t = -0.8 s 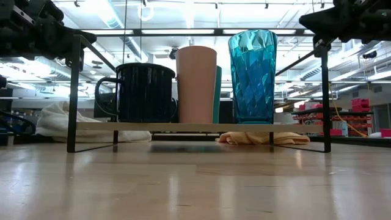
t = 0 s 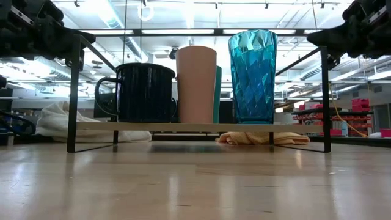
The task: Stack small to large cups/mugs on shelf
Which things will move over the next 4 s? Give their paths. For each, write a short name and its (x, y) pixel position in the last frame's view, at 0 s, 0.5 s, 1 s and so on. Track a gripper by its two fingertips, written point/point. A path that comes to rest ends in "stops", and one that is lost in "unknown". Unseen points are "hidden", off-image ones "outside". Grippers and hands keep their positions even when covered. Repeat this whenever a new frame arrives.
robot's right gripper: (309, 39)/(309, 39) (307, 48)/(307, 48) stops

